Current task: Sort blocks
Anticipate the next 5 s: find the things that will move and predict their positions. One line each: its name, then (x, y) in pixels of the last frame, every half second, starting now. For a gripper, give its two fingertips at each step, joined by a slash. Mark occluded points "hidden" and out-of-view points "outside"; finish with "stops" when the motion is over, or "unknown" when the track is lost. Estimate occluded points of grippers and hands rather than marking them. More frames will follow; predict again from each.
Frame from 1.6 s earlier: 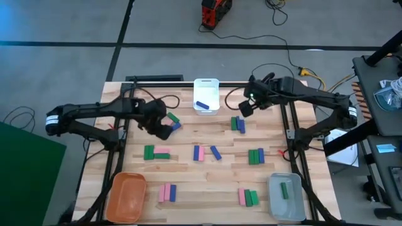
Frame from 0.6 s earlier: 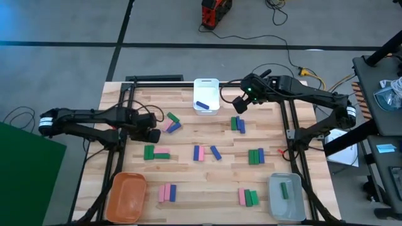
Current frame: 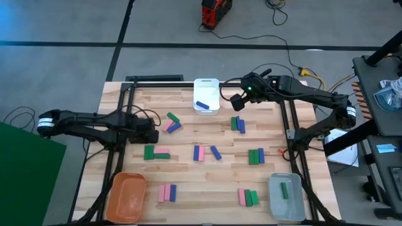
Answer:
left gripper: (151, 137)/(138, 137) (151, 142)/(139, 141) (151, 145)/(139, 143) (151, 147)/(141, 145) (151, 150)/(141, 148) (150, 151)/(141, 149) (150, 151)/(141, 149) stops

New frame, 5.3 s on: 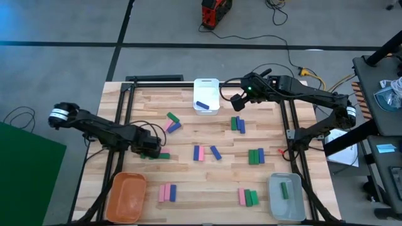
green block: (144, 151) (144, 149) (162, 130) (181, 111) (195, 113) (207, 108) hidden hidden hidden hidden hidden
left gripper: (147, 152)/(141, 151) (147, 150)/(141, 149) (163, 129)/(160, 132) (178, 109)/(180, 114) (192, 111)/(194, 116) (203, 106)/(205, 112) (207, 106)/(209, 112) (210, 107)/(212, 112) (210, 106)/(212, 113) (205, 105)/(207, 114) (199, 103)/(202, 115)
right gripper: (242, 99)/(246, 105) (242, 100)/(246, 106) (237, 99)/(241, 107) (232, 99)/(236, 108) (217, 99)/(221, 109) (213, 100)/(217, 111) (213, 102)/(217, 111) (214, 104)/(217, 112) (220, 111)/(223, 117) (235, 123)/(238, 129) (250, 136)/(253, 141)

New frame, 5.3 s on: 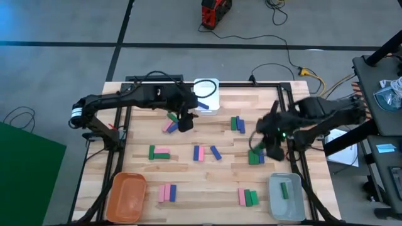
green block: (259, 148) (280, 177) (280, 187) (275, 192) stops
left gripper: (196, 102)/(199, 116) (194, 99)/(196, 115) (193, 99)/(196, 115) (193, 99)/(196, 115) (195, 100)/(197, 116) (200, 108)/(202, 122) (206, 127)/(210, 138) (215, 144)/(218, 155) (225, 162)/(227, 173) (232, 176)/(233, 187) (233, 181)/(235, 193)
right gripper: (259, 144)/(263, 149) (279, 174)/(284, 177) (278, 184)/(284, 186) (273, 187)/(280, 190) (270, 180)/(282, 186) (254, 147)/(262, 157) (248, 121)/(248, 128) (248, 116)/(246, 121) stops

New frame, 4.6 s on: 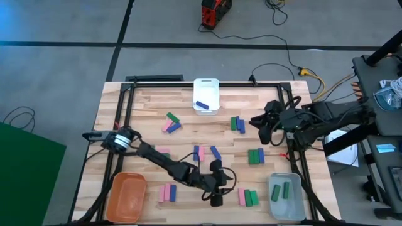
left gripper: (233, 178)/(234, 190) (234, 181)/(235, 193) (243, 184)/(243, 198) (244, 183)/(244, 199) (244, 184)/(244, 201) (243, 185)/(244, 203) (242, 185)/(244, 204) stops

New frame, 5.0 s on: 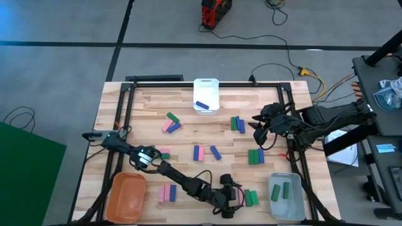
pink block: (241, 196) (241, 196) (242, 195) (241, 194) hidden hidden hidden (124, 191) (130, 189) stops
left gripper: (241, 187)/(242, 205) (241, 187)/(242, 205) (242, 186)/(243, 203) (236, 184)/(237, 201) (213, 184)/(213, 199) (172, 186)/(170, 201) (132, 189)/(127, 204) (125, 185)/(121, 201) (126, 180)/(120, 202) (128, 169)/(122, 190) (150, 128)/(153, 148)
right gripper: (251, 117)/(248, 123) (251, 117)/(248, 123) (251, 117)/(248, 123) (251, 117)/(248, 123) (251, 118)/(248, 123) (250, 119)/(247, 123) (248, 120)/(246, 123) (245, 118)/(243, 122) (243, 119)/(241, 122) (232, 116)/(229, 121) (224, 119)/(224, 126)

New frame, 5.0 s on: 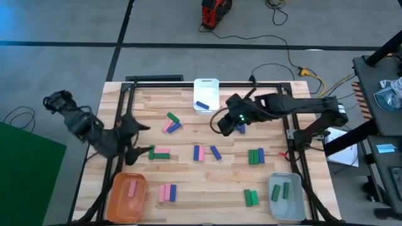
blue block: (215, 153) (215, 153) (215, 153) (215, 153) (216, 152) (218, 151) (215, 136) (208, 102) (209, 94) (209, 99) (209, 100)
left gripper: (150, 128)/(153, 148) (174, 130)/(175, 147) (164, 119)/(169, 133) (154, 108)/(163, 119) (151, 105)/(163, 115) (155, 106)/(167, 117) (156, 107)/(169, 118) (156, 108)/(169, 118) (156, 108)/(169, 115) (155, 106)/(169, 111) (157, 118)/(167, 122)
right gripper: (224, 119)/(224, 126) (212, 131)/(215, 139) (211, 137)/(216, 147) (210, 142)/(217, 156) (211, 145)/(219, 158) (214, 145)/(221, 157) (212, 130)/(219, 141) (206, 96)/(213, 108) (207, 87)/(214, 99) (206, 89)/(214, 103) (221, 84)/(228, 96)

